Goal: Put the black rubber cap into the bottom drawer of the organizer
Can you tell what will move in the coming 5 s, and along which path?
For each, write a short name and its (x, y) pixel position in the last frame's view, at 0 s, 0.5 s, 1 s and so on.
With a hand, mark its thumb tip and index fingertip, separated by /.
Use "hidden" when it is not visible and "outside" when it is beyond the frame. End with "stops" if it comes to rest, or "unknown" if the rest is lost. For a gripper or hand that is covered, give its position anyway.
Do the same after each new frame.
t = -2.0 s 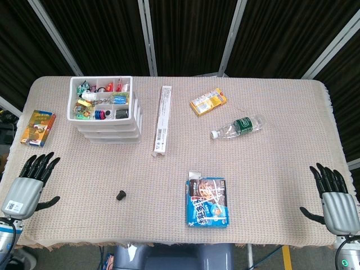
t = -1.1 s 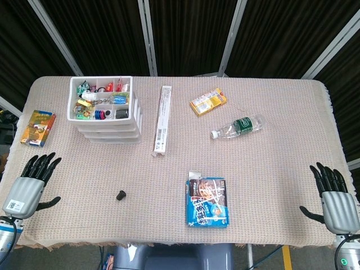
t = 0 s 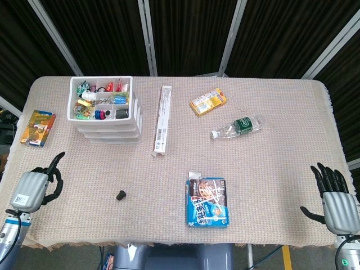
left robot hand: (57, 170)/(64, 153) (83, 169)/(89, 148) (108, 158)/(112, 141) (114, 152)/(117, 136) (116, 150)/(119, 136) (119, 151)/(123, 137) (120, 160)/(127, 146) (114, 163)/(123, 148) (104, 157)/(114, 139) (98, 153)/(107, 139) (97, 154)/(106, 143)

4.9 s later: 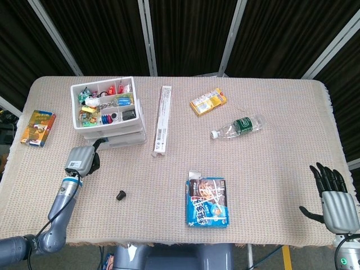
black rubber cap: (121, 195) (121, 195) (121, 195) (121, 195) (121, 195) (121, 195) (121, 195) (121, 195) (121, 195) (122, 195) (125, 171)
clear plastic drawer: (115, 131) (117, 141) (118, 149) stops
left robot hand: (96, 153)/(105, 141) (99, 160)/(108, 154) (100, 168)/(109, 164) (105, 180)/(111, 156) (107, 198)/(116, 164) (106, 207)/(119, 181) (113, 205)/(124, 183) (117, 204)/(127, 184) (119, 200)/(126, 186) (120, 199)/(127, 186) (122, 176)/(128, 163)

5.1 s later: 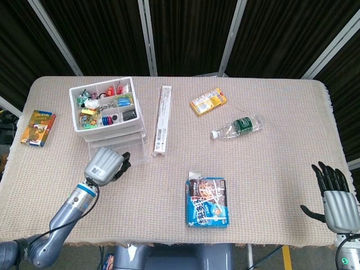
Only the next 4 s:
black rubber cap: (126, 165) (119, 160) (116, 158) (116, 158) (116, 158) (115, 150) (114, 143) hidden hidden
clear plastic drawer: (118, 151) (118, 151) (118, 151) (118, 151) (118, 151) (116, 143) (115, 134) (115, 130) (115, 130)
left robot hand: (123, 170)/(128, 157) (114, 161)/(120, 143) (113, 165)/(121, 148) (124, 184)/(132, 172) (124, 190)/(132, 180) (120, 177)/(126, 167) (115, 166)/(120, 156) (114, 162)/(118, 152) (116, 165)/(119, 155)

